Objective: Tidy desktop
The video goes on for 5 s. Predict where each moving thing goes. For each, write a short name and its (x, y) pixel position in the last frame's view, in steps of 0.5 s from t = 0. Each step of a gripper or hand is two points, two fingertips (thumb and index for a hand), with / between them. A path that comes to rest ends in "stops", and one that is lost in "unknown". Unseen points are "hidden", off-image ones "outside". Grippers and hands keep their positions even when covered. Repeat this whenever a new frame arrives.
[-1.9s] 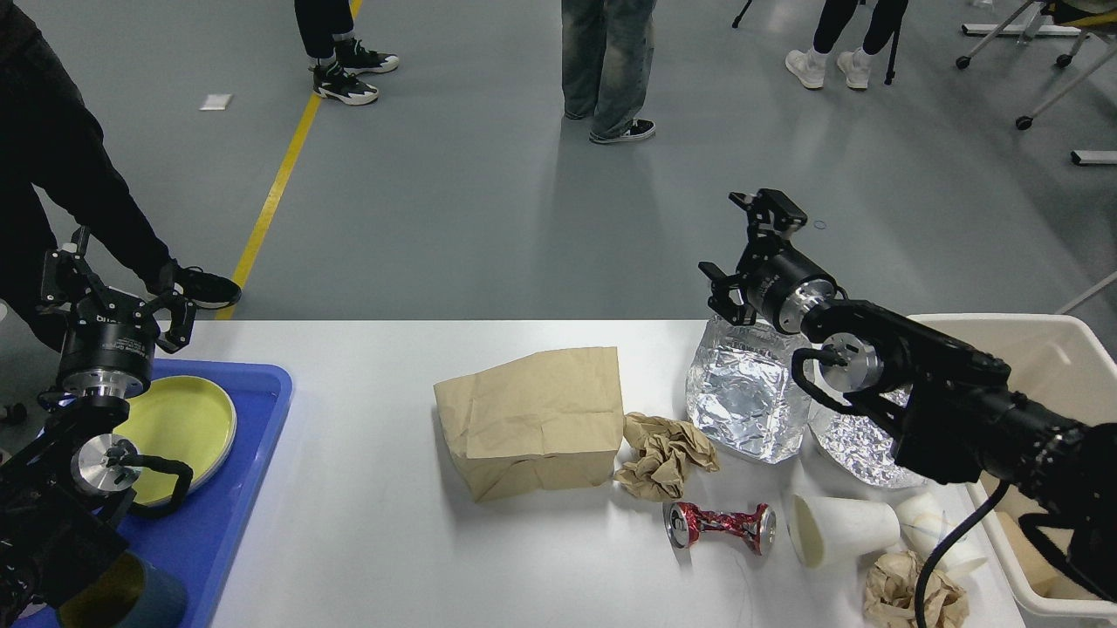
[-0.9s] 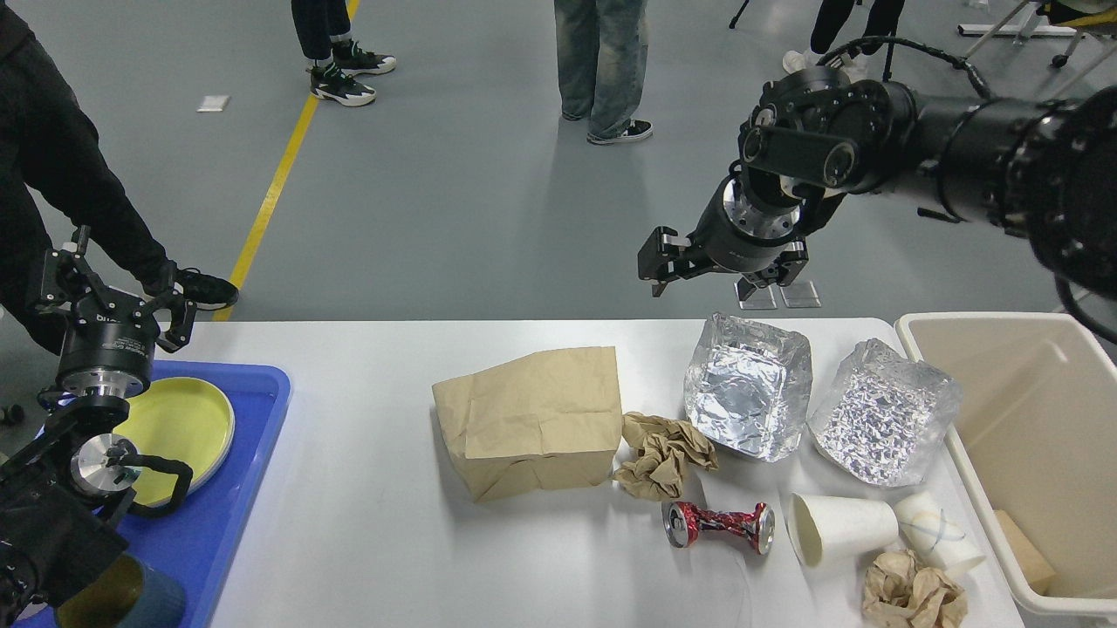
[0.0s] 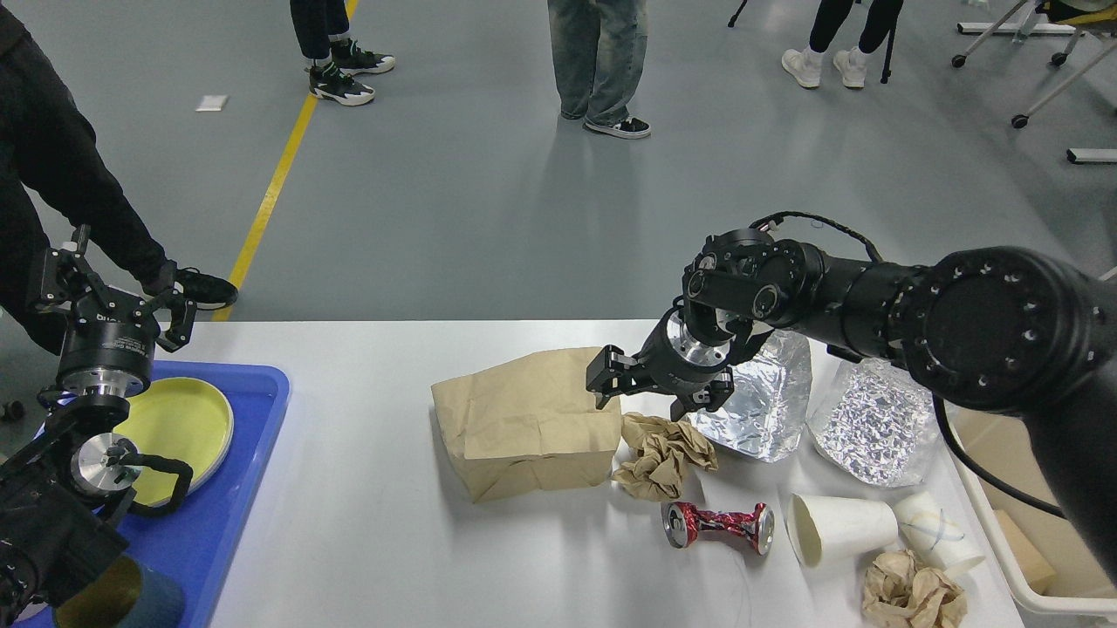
brown paper bag: (531, 422) (531, 422) (530, 425) (531, 429) (552, 368) (635, 159) (892, 186) (1001, 288) (1003, 392) (1005, 495) (1002, 513)
robot's right gripper: (596, 397)/(663, 409) (574, 405)/(637, 416) (592, 417)/(608, 419) (595, 422)/(595, 422) (573, 350)/(573, 350) (685, 115)/(685, 115) (961, 143)/(961, 143) (1106, 285)/(1106, 285) (1115, 353)/outside (1071, 392)/outside (800, 190)/(866, 213)

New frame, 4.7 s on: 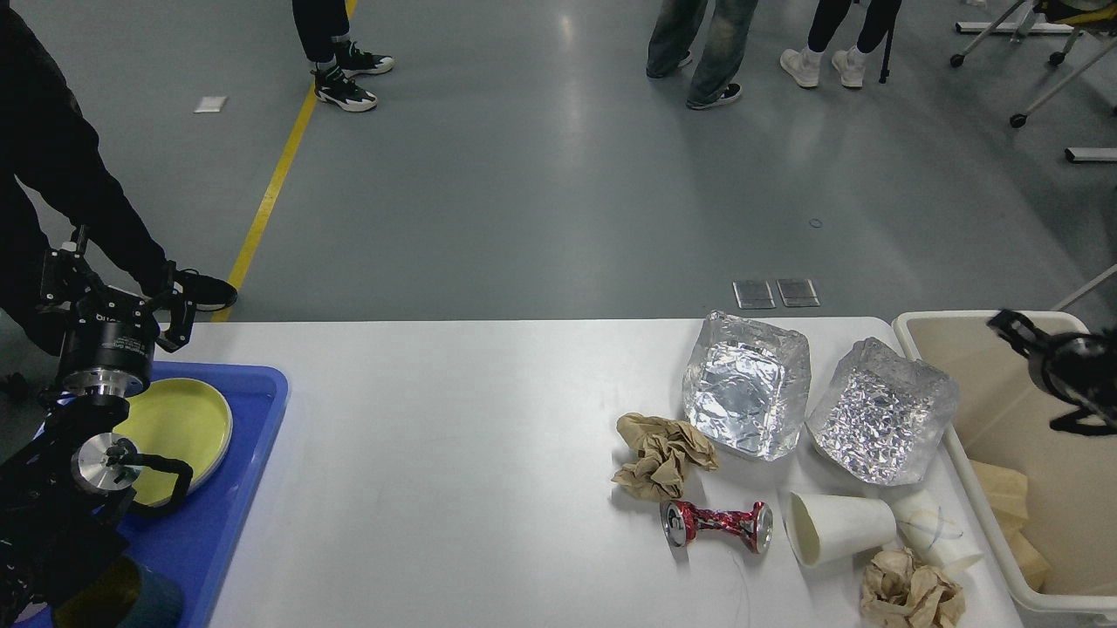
crumpled brown paper: (667, 457) (667, 457) (667, 457) (667, 457) (667, 457) (664, 458) (662, 453) (650, 437) (663, 282) (807, 187) (1023, 284)
robot's right gripper: (985, 296)/(1042, 344) (637, 197)/(709, 198) (601, 304)/(682, 297) (623, 373)/(698, 371) (648, 432)/(717, 435) (651, 444)/(718, 454) (669, 444)/(690, 447) (665, 452)/(668, 452) (653, 301)/(661, 304) (784, 160)/(790, 165) (1031, 312)/(1062, 341)

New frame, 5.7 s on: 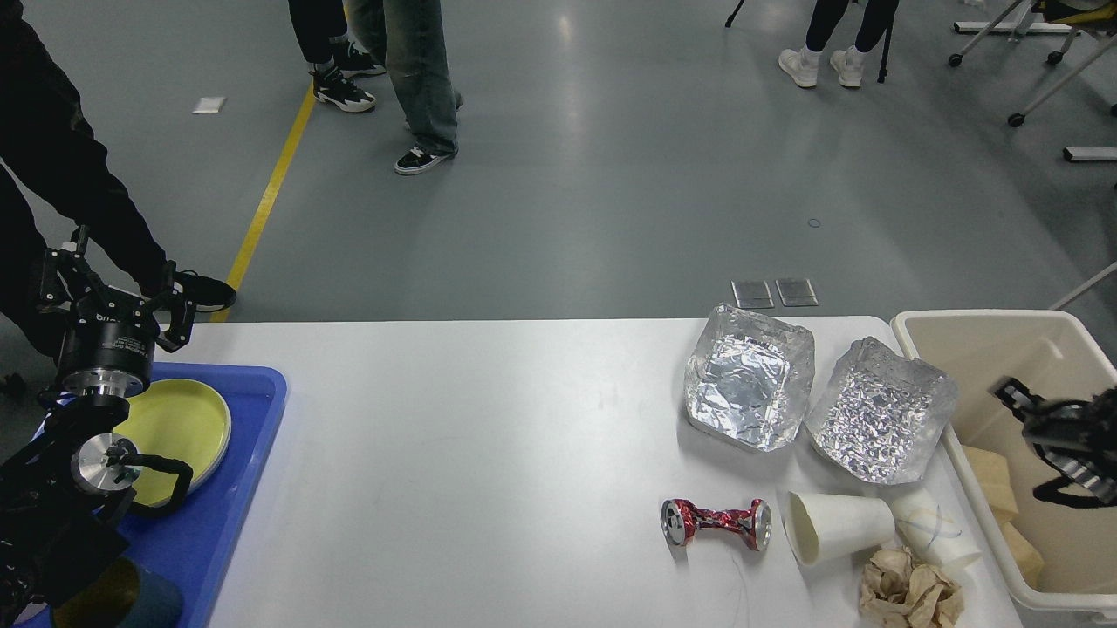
crinkled foil tray: (883, 415) (883, 415) (883, 415) (883, 415) (883, 415) (883, 415) (877, 407) (886, 389) (909, 289) (932, 189) (873, 119)
robot's right gripper: (1016, 390)/(1079, 443) (781, 238)/(850, 268) (673, 278)/(764, 287) (825, 353)/(906, 373) (898, 418)/(971, 448) (908, 440)/(929, 451) (924, 436)/(924, 436) (934, 427)/(934, 427) (1009, 356)/(1009, 356) (1003, 206)/(1003, 206) (959, 141)/(959, 141)

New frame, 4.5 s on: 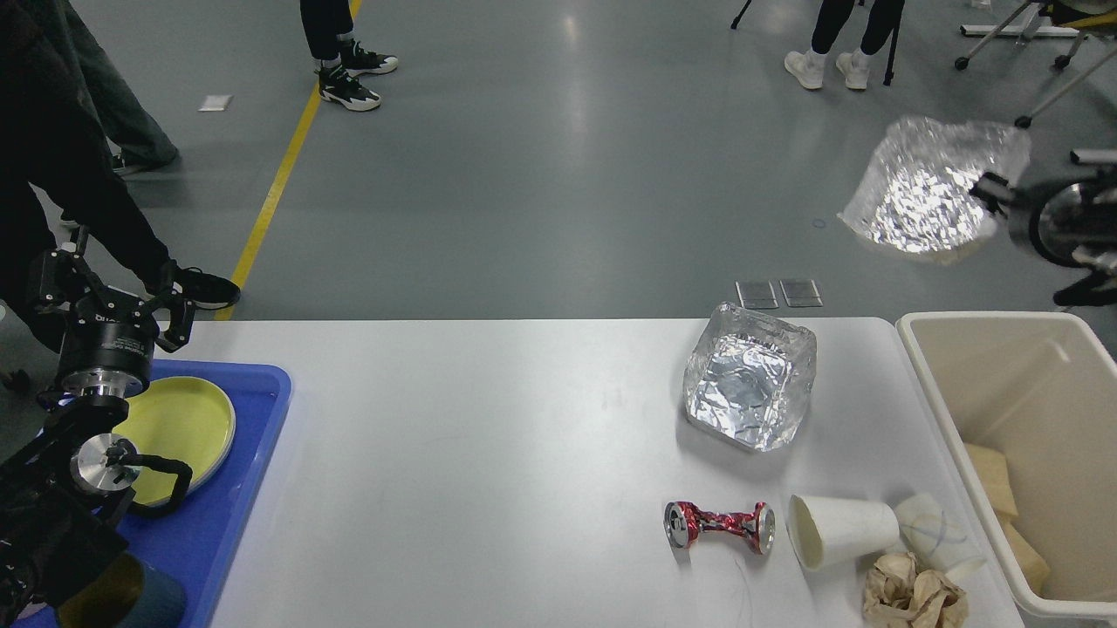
crinkled foil tray: (932, 188) (873, 119) (1036, 334) (1023, 498) stops
hand on the right: outside outside outside outside (3, 119)/(14, 127) (73, 151)/(85, 158) (102, 148)/(114, 156) (91, 150)/(103, 159) (113, 147)/(127, 154) (108, 139)/(121, 148) (91, 134)/(105, 143)
robot's right gripper: (1003, 205)/(1003, 205) (960, 142)/(960, 142) (1113, 356)/outside (1083, 388)/outside (822, 185)/(890, 219) (609, 242)/(692, 242) (580, 249)/(683, 244) (603, 260)/(700, 264) (639, 304)/(723, 319) (698, 329)/(764, 358) (703, 369)/(762, 403)

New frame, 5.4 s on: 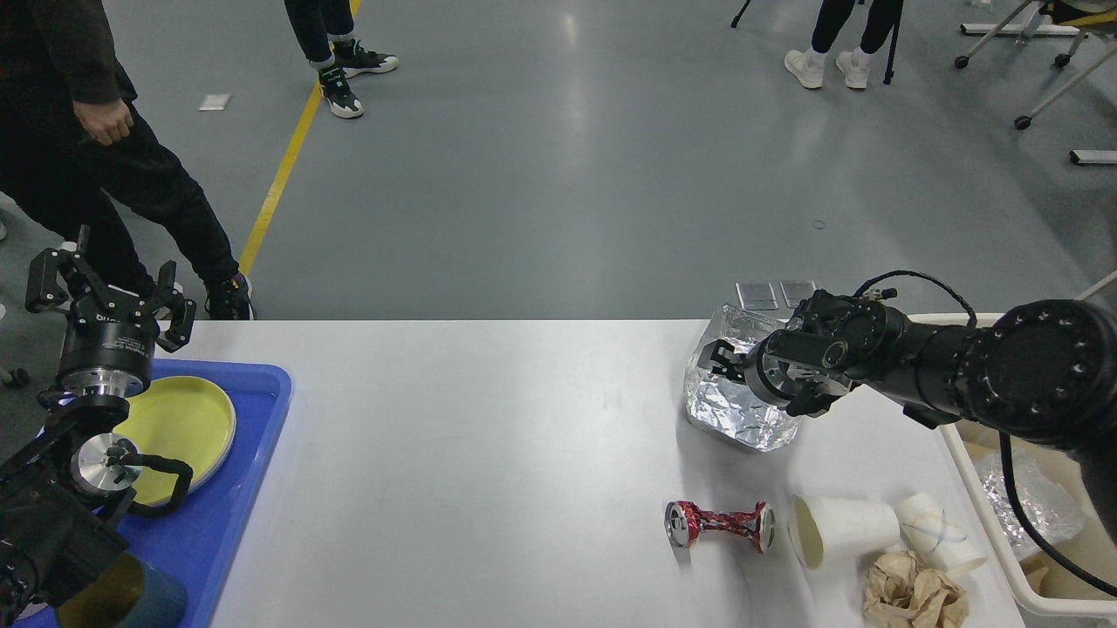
smoother foil tray: (749, 379) (749, 379) (749, 379) (749, 379) (752, 365) (756, 227) (894, 216) (1025, 340) (1010, 441) (1013, 466) (1014, 467)
robot's right gripper: (715, 364)/(776, 393) (767, 385)/(828, 416) (789, 399)/(844, 430) (797, 431)/(797, 431) (791, 407)/(791, 407) (800, 275)/(800, 275) (884, 212)/(884, 212) (1058, 383)/(1108, 443) (1062, 426)/outside (856, 195)/(912, 242) (620, 233)/(703, 238)

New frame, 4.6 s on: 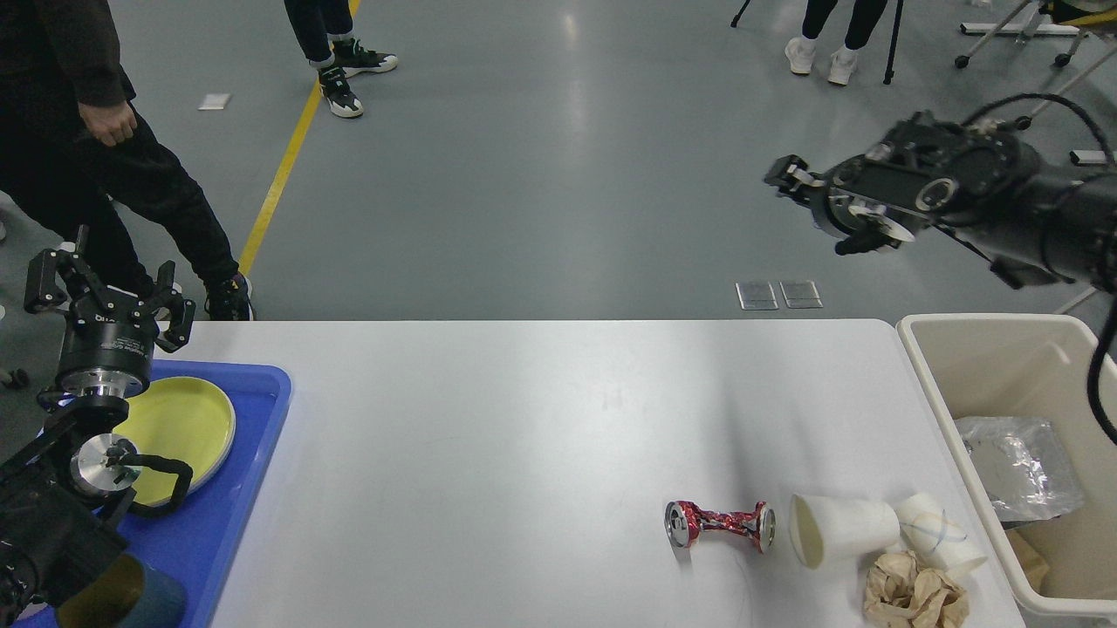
hand on the left: outside outside outside outside outside (14, 138)/(9, 148) (75, 139)/(78, 152) (117, 178)/(118, 190) (154, 127)/(156, 140) (162, 73)/(164, 86) (147, 49)/(147, 61)
hand on the right: (92, 136)/(108, 145) (94, 138)/(108, 147) (100, 129)/(114, 137) (107, 117)/(121, 125) (115, 105)/(129, 112) (226, 93)/(236, 101) (273, 72)/(280, 81) (298, 94)/(307, 105) (347, 99)/(357, 110) (347, 104)/(359, 113) (260, 98)/(272, 107)
robot's right gripper: (792, 182)/(853, 223) (608, 245)/(694, 241) (586, 306)/(680, 287) (642, 379)/(729, 368) (652, 417)/(733, 415) (679, 408)/(756, 420) (748, 440)/(824, 463) (788, 435)/(852, 484) (823, 472)/(876, 531) (822, 480)/(874, 540) (815, 516)/(815, 516)

